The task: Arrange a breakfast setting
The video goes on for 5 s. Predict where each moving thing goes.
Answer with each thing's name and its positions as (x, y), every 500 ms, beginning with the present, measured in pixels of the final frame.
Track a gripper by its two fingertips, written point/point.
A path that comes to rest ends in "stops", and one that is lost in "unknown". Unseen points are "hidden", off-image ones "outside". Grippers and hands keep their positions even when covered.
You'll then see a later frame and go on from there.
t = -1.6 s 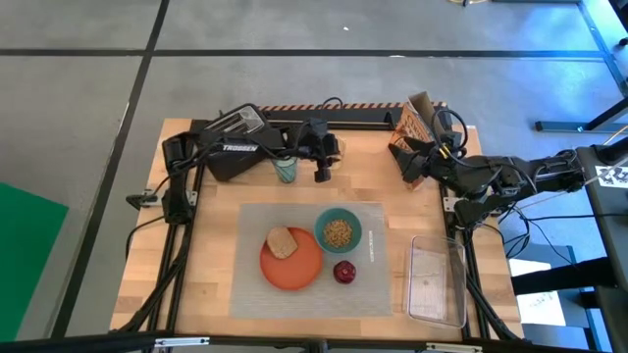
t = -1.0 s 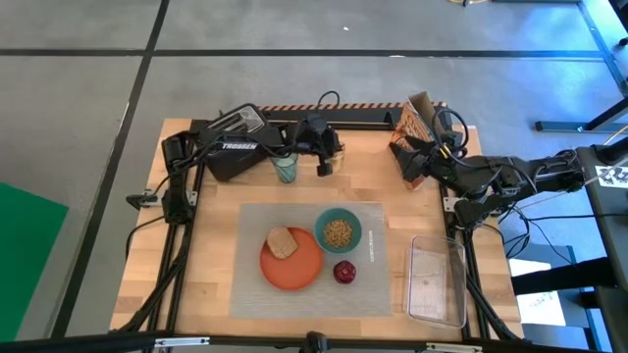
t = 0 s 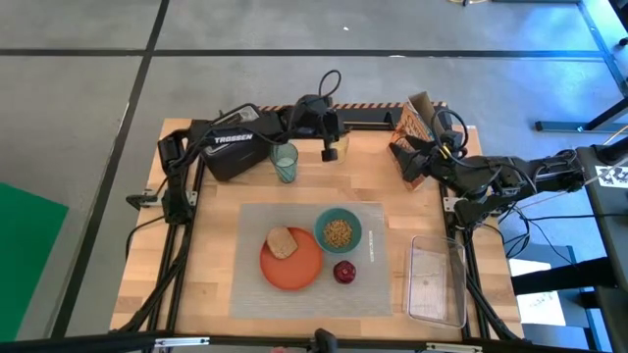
gold spoon: (339, 143) (354, 146) (369, 149) (381, 153) (381, 156) (382, 160) (379, 187) (376, 219) (377, 241) (371, 244) (363, 246)
robot's left gripper: (349, 129)/(349, 131) (357, 130)/(357, 132) (372, 150)/(371, 151) (378, 173)/(377, 174) (377, 176)/(376, 176) (378, 174)/(375, 177) (360, 156)/(355, 167) (322, 112)/(323, 127) (320, 113)/(320, 128) (316, 110)/(316, 124) (314, 104)/(314, 118)
robot's right gripper: (391, 143)/(406, 137) (390, 146)/(405, 138) (383, 149)/(392, 153) (381, 150)/(385, 154) (380, 152)/(381, 152) (382, 154)/(382, 154) (379, 171)/(379, 171) (375, 219)/(376, 219) (376, 236)/(376, 236) (374, 234)/(375, 234) (360, 242)/(360, 242)

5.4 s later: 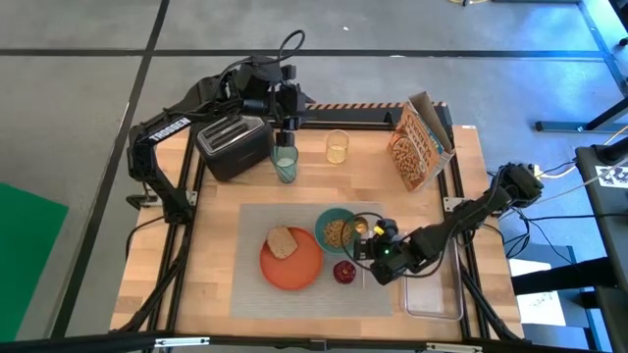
robot's left gripper: (314, 104)/(314, 118) (314, 104)/(314, 118) (312, 105)/(312, 118) (303, 107)/(303, 120) (303, 106)/(303, 120) (303, 107)/(303, 120) (302, 108)/(301, 121) (294, 104)/(294, 117) (279, 97)/(280, 110) (283, 130)/(284, 139) (282, 144)/(284, 152)
robot's right gripper: (360, 247)/(360, 247) (369, 251)/(369, 251) (360, 239)/(360, 239) (367, 238)/(367, 238) (366, 247)/(366, 247) (364, 247)/(364, 247) (362, 253)/(364, 253) (357, 248)/(369, 248) (358, 240)/(369, 235) (343, 201)/(355, 194) (344, 199)/(355, 192)

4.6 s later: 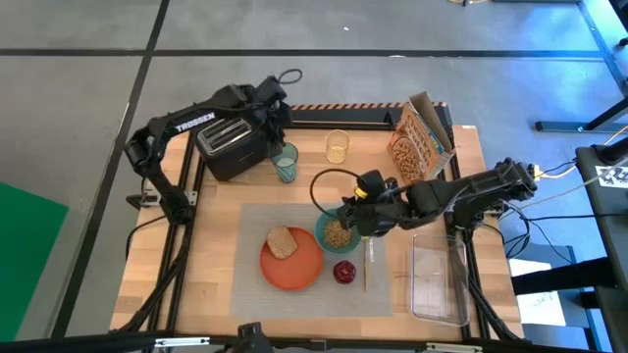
teal cup of milk: (285, 163) (285, 169) (285, 175) (281, 191) (276, 202) stops
robot's left gripper: (284, 137)/(285, 145) (281, 147)/(282, 154) (282, 155)/(282, 155) (281, 179)/(281, 179) (274, 188)/(274, 189) (276, 192)/(276, 193) (274, 185)/(275, 192) (282, 157)/(284, 166) (301, 172)/(303, 182) (303, 188)/(305, 199) (304, 188)/(307, 199)
robot's right gripper: (343, 199)/(354, 192) (344, 198)/(356, 191) (345, 194)/(356, 186) (356, 172)/(367, 163) (355, 169)/(365, 160) (356, 170)/(365, 160) (359, 195)/(366, 184) (341, 244)/(339, 232) (355, 276)/(348, 264) (349, 277)/(344, 268) (345, 274)/(344, 271)

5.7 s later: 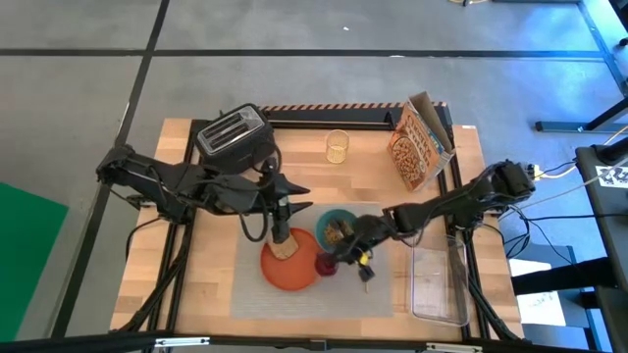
red apple: (326, 264) (303, 262) (306, 261) stops
robot's left gripper: (309, 191)/(312, 202) (312, 188)/(315, 198) (312, 187)/(314, 198) (311, 176)/(314, 186) (281, 131)/(285, 141) (271, 151)/(271, 153) (258, 173)/(258, 173) (253, 180)/(253, 181) (246, 189)/(246, 190) (246, 192)/(246, 193) (247, 196)/(247, 196)
robot's right gripper: (328, 264)/(327, 264) (303, 261)/(303, 260) (305, 262)/(305, 261) (305, 266)/(300, 253) (306, 218)/(302, 203) (365, 167)/(365, 166) (402, 147)/(402, 147) (411, 165)/(411, 165) (419, 173)/(419, 173) (428, 174)/(428, 174) (424, 174)/(424, 174)

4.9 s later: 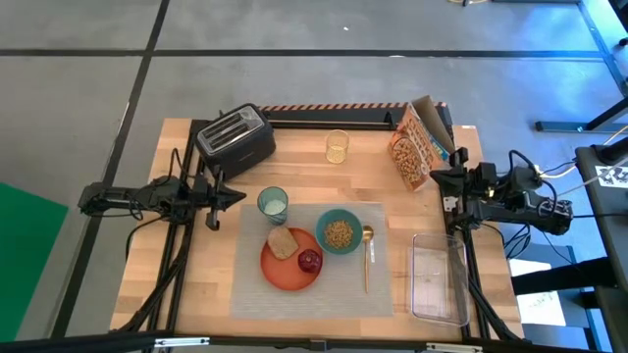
orange cereal box: (422, 145) (417, 152) (408, 168) (408, 168) (409, 167) (412, 162) (411, 156) (420, 161) (424, 166) (424, 161) (426, 153)
robot's right gripper: (426, 174)/(426, 174) (408, 192)/(408, 192) (410, 179)/(410, 179) (399, 187)/(399, 187) (391, 209)/(396, 197) (397, 194)/(403, 184) (405, 166)/(405, 166) (424, 138)/(424, 138) (412, 134)/(412, 134) (412, 122)/(412, 122) (417, 122)/(417, 122)

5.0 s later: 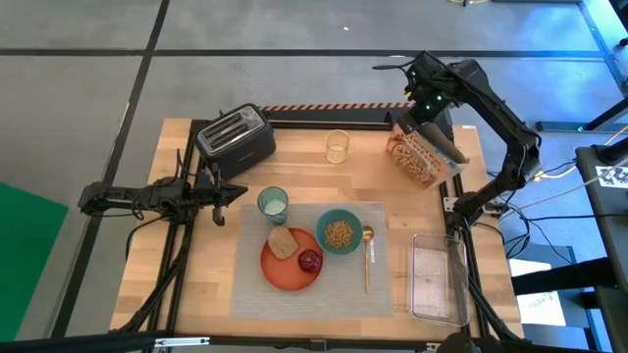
robot's left gripper: (248, 190)/(248, 190) (248, 190)/(248, 190) (247, 185)/(247, 185) (246, 181)/(246, 181) (245, 176)/(245, 177) (246, 184)/(246, 184) (248, 188)/(248, 188) (249, 195)/(249, 195) (250, 204)/(250, 204) (247, 210)/(247, 210) (247, 208)/(247, 209)
robot's right gripper: (417, 122)/(417, 122) (410, 121)/(416, 118) (415, 108)/(427, 102) (416, 112)/(419, 106) (375, 180)/(375, 180) (379, 203)/(379, 203) (393, 200)/(393, 200) stops

